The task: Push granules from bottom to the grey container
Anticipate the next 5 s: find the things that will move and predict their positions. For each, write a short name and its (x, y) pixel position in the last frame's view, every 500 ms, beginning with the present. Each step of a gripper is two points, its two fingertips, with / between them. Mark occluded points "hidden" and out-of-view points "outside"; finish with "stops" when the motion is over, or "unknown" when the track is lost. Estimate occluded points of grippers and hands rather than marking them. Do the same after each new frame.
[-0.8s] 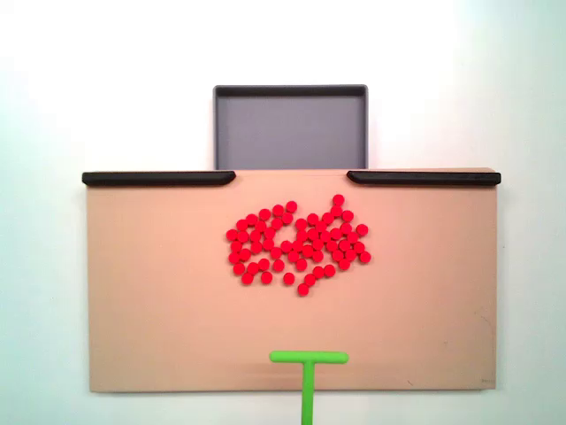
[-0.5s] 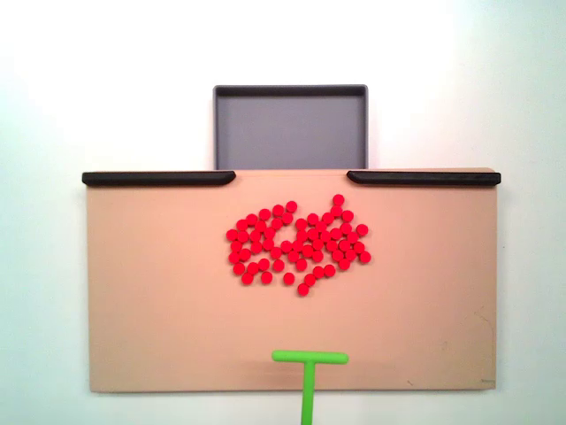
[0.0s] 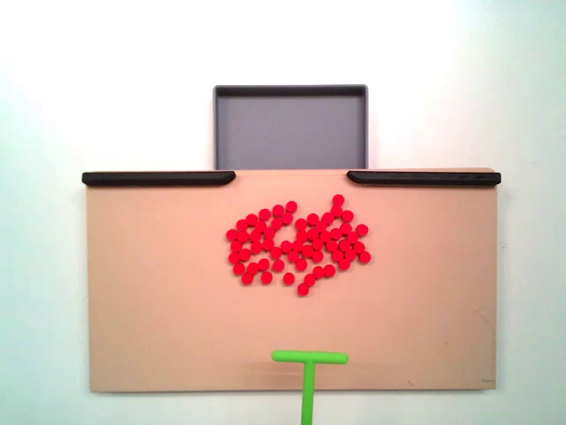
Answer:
green T-shaped pusher: (309, 386) (303, 386) (301, 386) (299, 386) (300, 383) (303, 382) (304, 371) (304, 370) (305, 357) (304, 338) (301, 312)
black gripper: outside outside outside outside outside outside (286, 403)/(326, 403) (286, 398)/(325, 398) (287, 383)/(325, 384) (287, 364)/(325, 364) (283, 336)/(321, 336)

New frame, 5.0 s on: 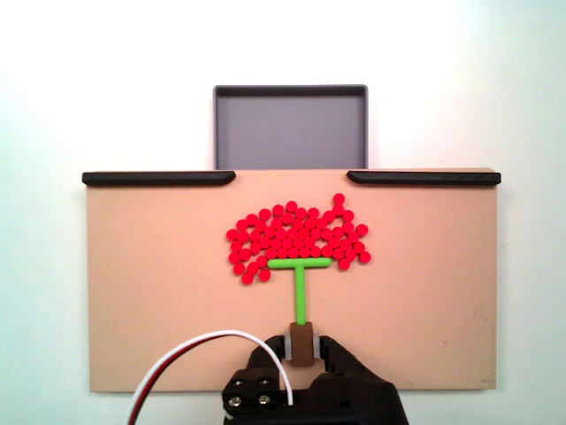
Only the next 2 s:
green T-shaped pusher: (301, 312) (299, 312) (300, 339) (297, 379) (287, 380)

